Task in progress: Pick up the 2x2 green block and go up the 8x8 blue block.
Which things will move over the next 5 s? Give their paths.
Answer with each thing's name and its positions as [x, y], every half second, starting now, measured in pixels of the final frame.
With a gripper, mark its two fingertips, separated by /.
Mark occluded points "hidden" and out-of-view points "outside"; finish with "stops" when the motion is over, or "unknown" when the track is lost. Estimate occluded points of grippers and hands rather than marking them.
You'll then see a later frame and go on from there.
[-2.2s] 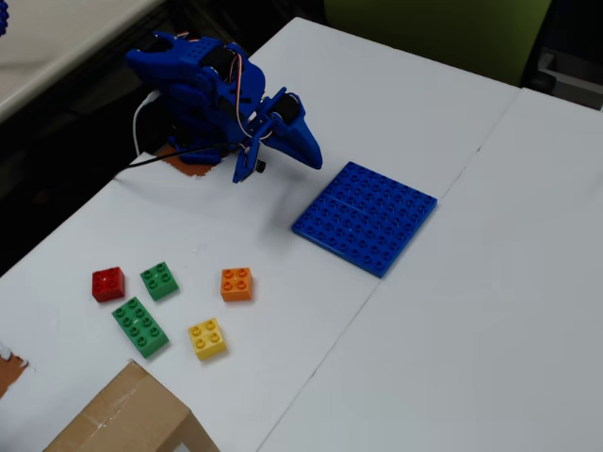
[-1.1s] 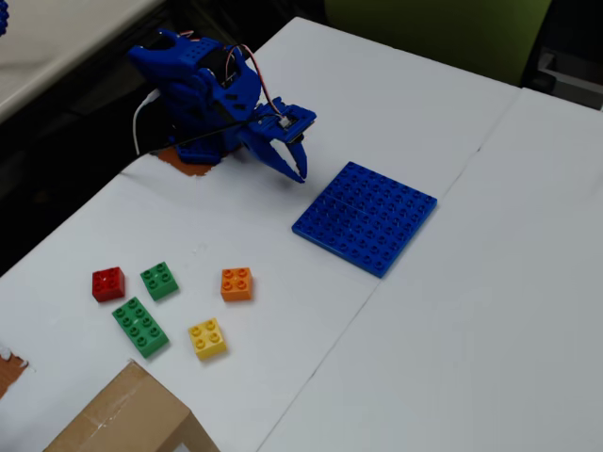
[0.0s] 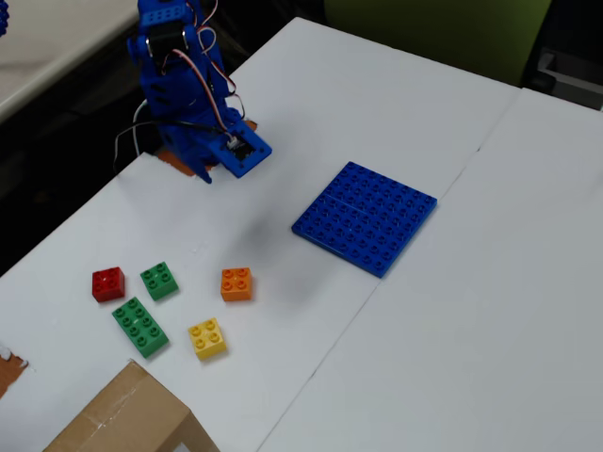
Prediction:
green 2x2 block: [159, 282] [159, 282] [159, 282] [159, 282] [159, 282] [157, 282] [158, 275] [188, 238] [264, 193] [328, 166] [380, 144]
blue robot gripper: [210, 183]/[215, 178] [170, 236]/[193, 212] [143, 268]/[181, 233] [129, 284]/[178, 246] [134, 292]/[184, 257] [138, 293]/[175, 264] [145, 286]/[168, 262] [173, 248]/[198, 225] [249, 199]/[272, 180] [313, 175]/[332, 153] [366, 154]/[382, 129]

